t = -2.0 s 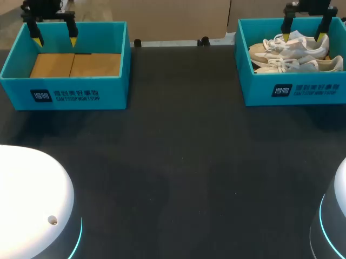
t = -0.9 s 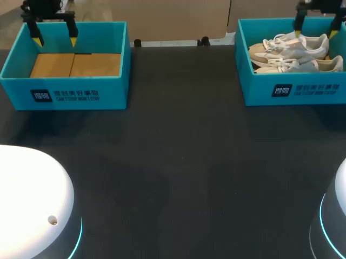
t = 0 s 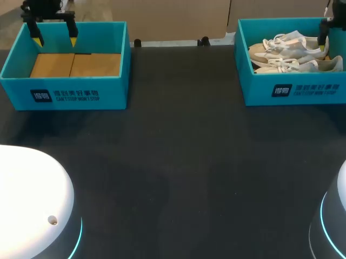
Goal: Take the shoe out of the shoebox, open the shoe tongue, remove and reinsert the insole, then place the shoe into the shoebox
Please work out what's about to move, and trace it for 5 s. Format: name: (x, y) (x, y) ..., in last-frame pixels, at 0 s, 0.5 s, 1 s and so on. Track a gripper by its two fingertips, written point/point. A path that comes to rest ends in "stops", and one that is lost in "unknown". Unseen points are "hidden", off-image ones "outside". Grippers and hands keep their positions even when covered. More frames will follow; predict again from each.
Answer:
white sneaker: (298, 73) (298, 73) (298, 73) (298, 73) (299, 71) (302, 65) (306, 58) (307, 48) (306, 30) (302, 29) (282, 40)
robot's right gripper: (324, 50)/outside (324, 54)/outside (324, 62)/outside (331, 65)/(343, 65) (332, 70)/(344, 70) (335, 76)/(341, 76) (344, 71)/outside outside outside outside (332, 39)/(337, 38)

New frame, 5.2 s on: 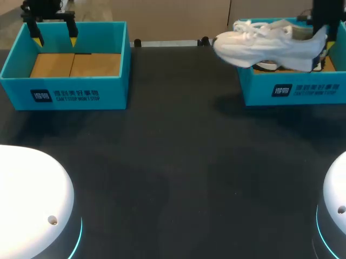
white sneaker: (270, 46) (240, 81) (227, 97) (215, 113) (199, 128) (176, 150) (171, 164) (172, 170) (174, 172) (176, 172) (177, 172)
robot's right gripper: (321, 48)/(326, 48) (294, 80)/(299, 80) (275, 108)/(280, 108) (269, 115)/(274, 115) (258, 124)/(263, 124) (231, 145)/(236, 145) (228, 155)/(233, 154) (225, 163)/(230, 163) (226, 168)/(231, 168) (220, 169)/(238, 169) (205, 163)/(236, 155)

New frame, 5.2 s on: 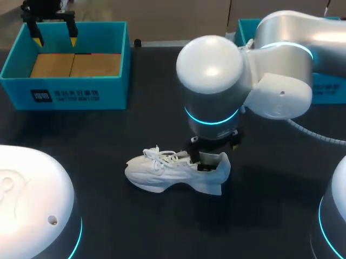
robot's right gripper: (201, 161)/(230, 149) (196, 160)/(217, 137) (202, 163)/(213, 137) (223, 165)/(226, 137) (240, 166)/(239, 138) (256, 169)/(254, 142) (259, 171)/(257, 144) (258, 174)/(254, 146) (255, 174)/(252, 148) (253, 176)/(251, 150) (250, 176)/(249, 149)

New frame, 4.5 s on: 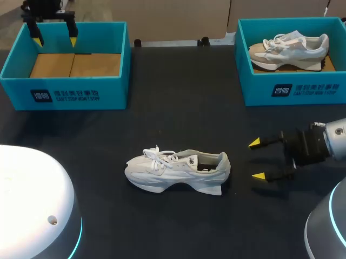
white sneaker: (178, 172) (178, 172) (178, 172) (178, 172) (178, 172) (178, 172) (179, 171) (184, 170) stops
robot's left gripper: (44, 45)/(72, 44) (44, 45)/(72, 44) (44, 45)/(72, 44) (44, 45)/(72, 44) (44, 45)/(72, 44) (44, 45)/(72, 44) (44, 45)/(72, 44) (44, 45)/(72, 44) (44, 45)/(72, 44) (45, 46)/(73, 45) (72, 66)/(103, 63)
robot's right gripper: (253, 176)/(251, 150) (250, 176)/(249, 149) (244, 182)/(245, 156) (230, 183)/(232, 157) (217, 184)/(219, 159) (208, 187)/(210, 162) (207, 185)/(208, 163) (215, 181)/(214, 160) stops

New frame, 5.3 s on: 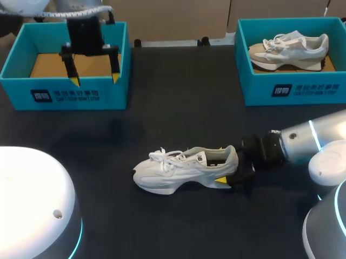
robot's left gripper: (81, 83)/(112, 80) (87, 113)/(120, 108) (90, 131)/(123, 126) (118, 143)/(151, 141) (148, 148)/(180, 147) (170, 149)/(201, 150) (179, 154)/(209, 158) (176, 158)/(204, 163) (171, 157)/(190, 160) (181, 158)/(182, 159) (170, 153)/(171, 153)

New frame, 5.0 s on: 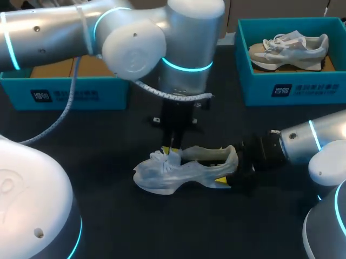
robot's left gripper: (170, 153)/(171, 153) (149, 157)/(150, 157) (133, 166)/(147, 167) (127, 165)/(156, 166) (138, 149)/(164, 159) (149, 139)/(165, 160) (181, 135)/(183, 153) (195, 151)/(195, 152) (200, 154)/(200, 154) stops

